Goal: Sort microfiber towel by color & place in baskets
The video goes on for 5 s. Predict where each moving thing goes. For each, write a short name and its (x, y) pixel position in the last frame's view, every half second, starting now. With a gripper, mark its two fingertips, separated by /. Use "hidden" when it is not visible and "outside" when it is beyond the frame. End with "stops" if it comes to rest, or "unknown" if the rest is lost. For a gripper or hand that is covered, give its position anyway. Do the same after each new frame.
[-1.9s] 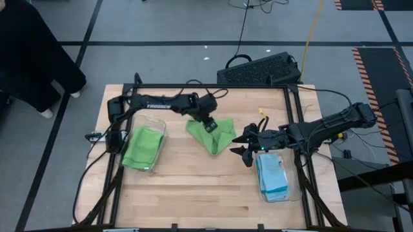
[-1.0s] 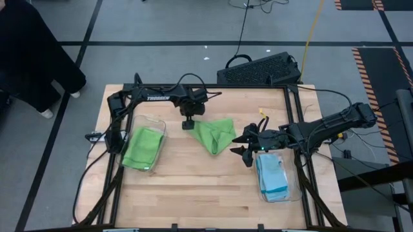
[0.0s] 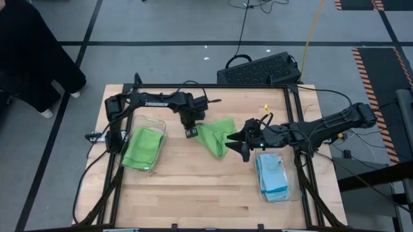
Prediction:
robot's left gripper: (191, 128)/(191, 128) (199, 136)/(199, 137) (197, 143)/(197, 143) (203, 143)/(203, 144) (200, 145)/(201, 146) (193, 141)/(193, 142) (192, 135)/(192, 136) (194, 115)/(194, 116) (200, 112)/(200, 112) (199, 121)/(199, 121) (193, 129)/(193, 129)
robot's right gripper: (225, 143)/(227, 137) (227, 145)/(229, 136) (231, 139)/(233, 132) (219, 144)/(220, 133) (206, 140)/(206, 131) (208, 138)/(209, 134) (212, 136)/(212, 136) (217, 114)/(217, 114) (223, 113)/(223, 113) (223, 121)/(223, 121) (221, 130)/(221, 130)

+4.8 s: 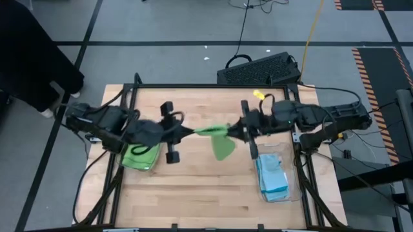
green microfiber towel: (218, 139) (213, 141) (207, 142) (208, 125) (212, 127) (215, 174) (214, 178) (213, 171) (211, 162) (209, 152) (211, 164)
robot's left gripper: (196, 130)/(196, 130) (191, 132)/(191, 132) (190, 129)/(190, 129) (189, 115)/(189, 115) (198, 97)/(198, 97) (197, 157)/(197, 157) (198, 140)/(198, 141) (193, 151)/(193, 152) (187, 149)/(187, 149) (188, 138)/(188, 139) (176, 156)/(175, 156)
robot's right gripper: (223, 131)/(223, 130) (222, 133)/(222, 133) (225, 129)/(225, 129) (222, 118)/(223, 118) (225, 108)/(225, 108) (223, 159)/(223, 159) (231, 142)/(231, 141) (217, 147)/(217, 147) (224, 159)/(224, 159) (223, 150)/(223, 150) (225, 161)/(225, 161)

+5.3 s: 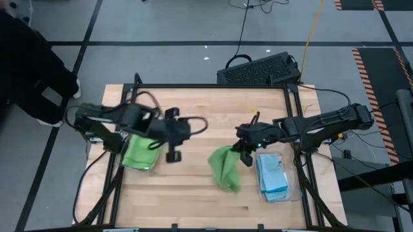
green microfiber towel: (225, 167) (228, 161) (229, 161) (227, 158) (226, 155) (223, 154) (219, 154) (215, 153) (213, 162) (212, 177) (212, 162)
robot's left gripper: (189, 138)/(189, 138) (204, 132)/(205, 137) (222, 133)/(222, 147) (216, 140)/(216, 152) (212, 145)/(212, 146) (217, 142)/(217, 142) (213, 144)/(213, 144) (199, 156)/(199, 156) (199, 155)/(199, 155) (192, 177)/(192, 177) (196, 147)/(196, 147)
robot's right gripper: (229, 150)/(229, 150) (232, 146)/(232, 145) (231, 145)/(231, 145) (229, 147)/(229, 147) (231, 146)/(231, 144) (229, 143)/(230, 138) (230, 138)/(230, 138) (227, 141)/(227, 141) (232, 142)/(232, 142) (235, 167)/(235, 167) (229, 141)/(229, 141)

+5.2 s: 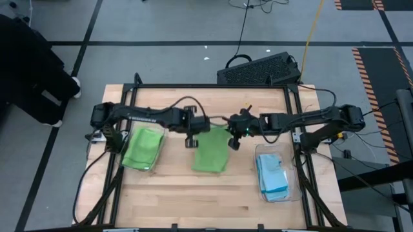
green microfiber towel: (212, 149) (210, 149) (209, 157) (208, 159) (208, 162) (208, 162) (208, 160) (190, 153) (169, 146) (153, 142) (148, 145)
robot's left gripper: (195, 129)/(195, 129) (197, 125)/(197, 125) (194, 149)/(194, 149) (189, 155)/(189, 158) (192, 145)/(192, 155) (198, 143)/(200, 152) (195, 148)/(197, 154) (186, 142)/(186, 142) (149, 133)/(150, 134) (127, 148)/(129, 148) (126, 151)/(129, 152)
robot's right gripper: (227, 129)/(227, 129) (227, 134)/(227, 134) (226, 153)/(226, 153) (218, 170)/(219, 169) (218, 166)/(220, 158) (219, 163)/(222, 156) stops

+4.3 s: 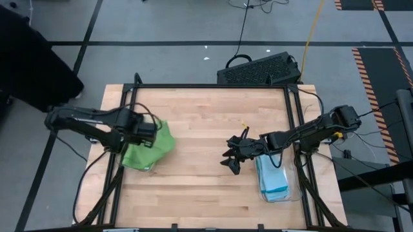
green microfiber towel: (156, 141) (150, 144) (145, 147) (142, 148) stops
robot's left gripper: (137, 141)/(137, 141) (127, 149)/(130, 149) (122, 149)/(128, 151) (137, 137)/(146, 142) (169, 122)/(171, 134) (170, 119)/(171, 132) (170, 119)/(172, 132) (165, 107)/(168, 120) (148, 101)/(150, 114) (146, 100)/(147, 115) (135, 105)/(131, 122)
robot's right gripper: (220, 163)/(223, 156) (220, 163)/(223, 156) (219, 156)/(222, 150) (225, 143)/(225, 138) (233, 128)/(233, 126) (234, 129)/(234, 126) (246, 126)/(246, 124) (259, 124)/(259, 122) (264, 125)/(264, 123) (265, 130)/(264, 128) (272, 129)/(271, 127)

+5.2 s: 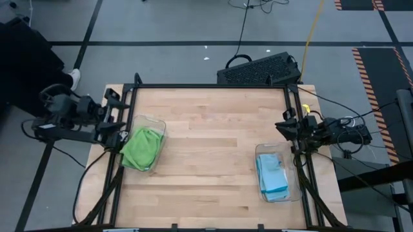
robot's left gripper: (133, 107)/(128, 123) (143, 112)/(140, 126) (144, 115)/(140, 128) (155, 122)/(152, 134) (160, 124)/(160, 136) (164, 129)/(164, 141) stops
robot's right gripper: (276, 126)/(275, 124) (274, 127)/(274, 125) (272, 123)/(271, 122) (266, 130)/(266, 129) (258, 141)/(258, 139) stops

